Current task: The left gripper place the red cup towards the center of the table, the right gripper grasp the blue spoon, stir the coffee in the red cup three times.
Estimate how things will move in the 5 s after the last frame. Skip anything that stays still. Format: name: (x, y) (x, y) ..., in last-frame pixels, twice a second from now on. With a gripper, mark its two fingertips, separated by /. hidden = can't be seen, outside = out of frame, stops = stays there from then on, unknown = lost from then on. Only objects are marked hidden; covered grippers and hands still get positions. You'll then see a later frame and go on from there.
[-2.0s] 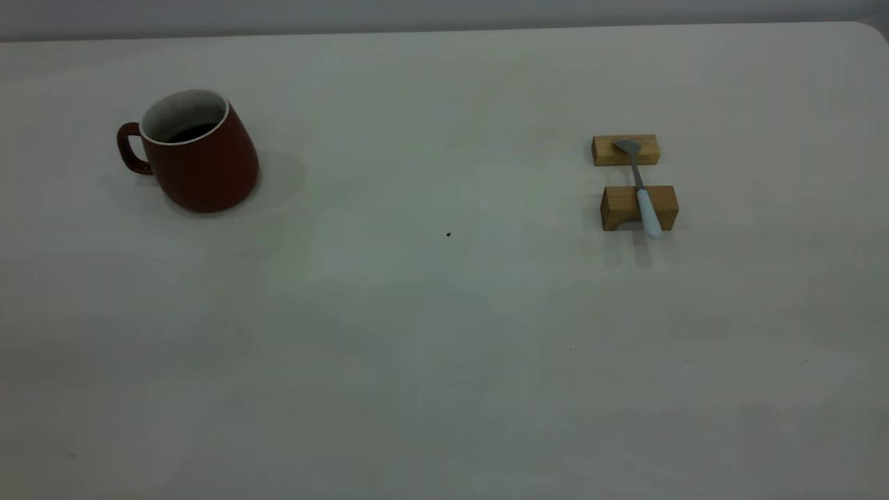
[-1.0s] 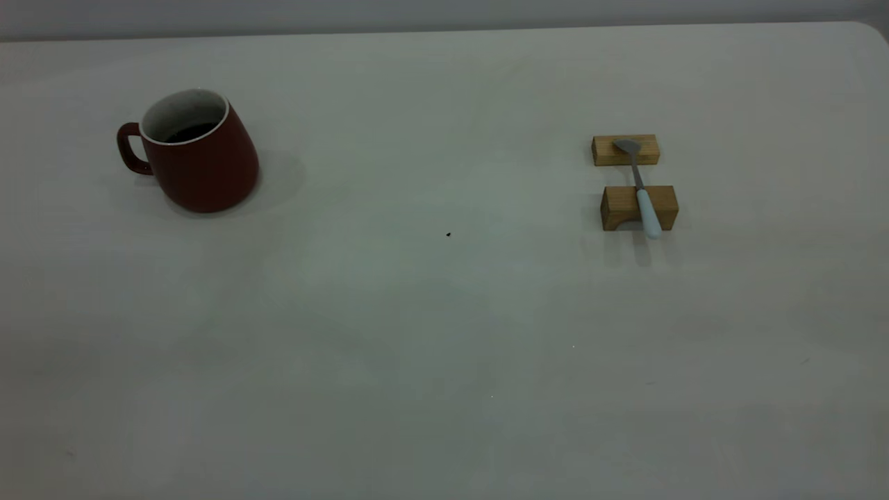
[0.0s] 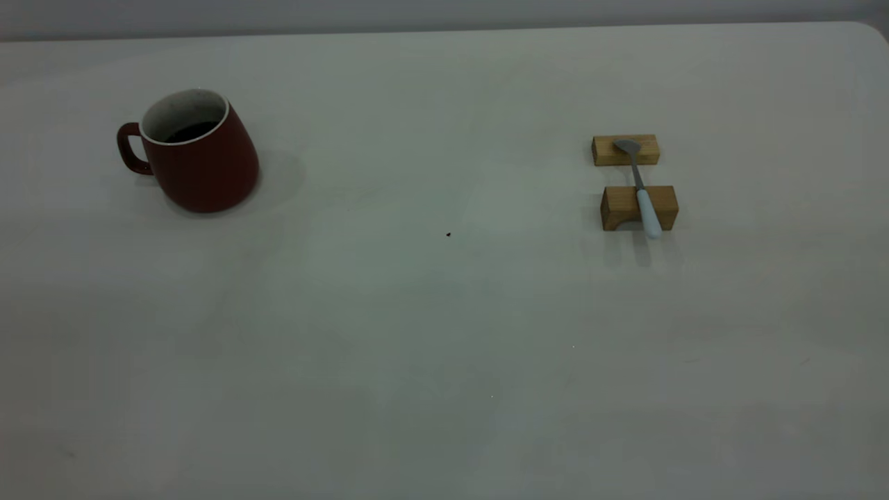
red cup: (196, 151) (196, 151) (196, 151) (199, 150) (202, 149) (271, 147) (371, 145) (403, 144) stops
robot's left gripper: outside outside outside (41, 76)/(67, 105) (140, 103)/(133, 139) (221, 116)/(212, 151) (351, 123)/(345, 162) (332, 16)/(332, 54) outside outside outside

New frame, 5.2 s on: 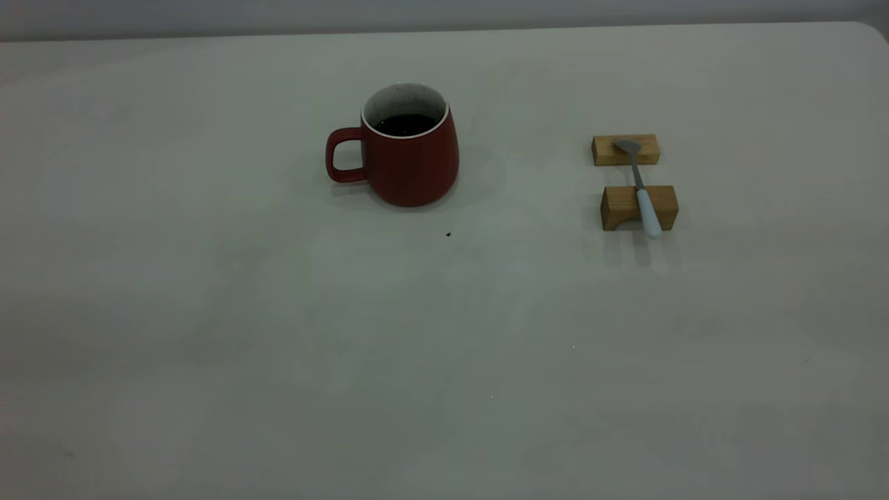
blue-handled spoon: (640, 189) (640, 189) (640, 189) (640, 189) (640, 189) (640, 189) (640, 189) (641, 183) (647, 142) hidden (383, 35)
robot's right gripper: outside outside outside outside (675, 143)/(732, 152) (614, 178)/(668, 182) (616, 223)/(668, 224) (637, 243)/(659, 243) (599, 172)/(613, 176) (371, 29)/(380, 46) outside

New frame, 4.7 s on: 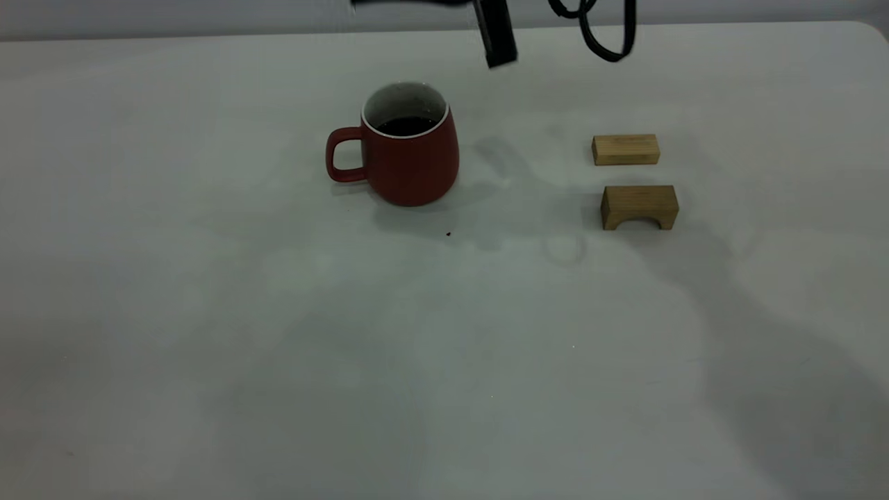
blue-handled spoon: hidden (383, 35) (389, 69) (372, 75) (406, 79) (402, 78) (405, 67) (390, 86) (381, 103) (379, 108) (378, 111)
robot's right gripper: outside outside (330, 23)/(328, 33) (325, 26)/(323, 36) (360, 38)/(359, 47) (369, 26)/(367, 36) (315, 20)/(313, 31) (350, 60)/(349, 69) (333, 62)/(331, 73) (351, 72)/(396, 134) outside

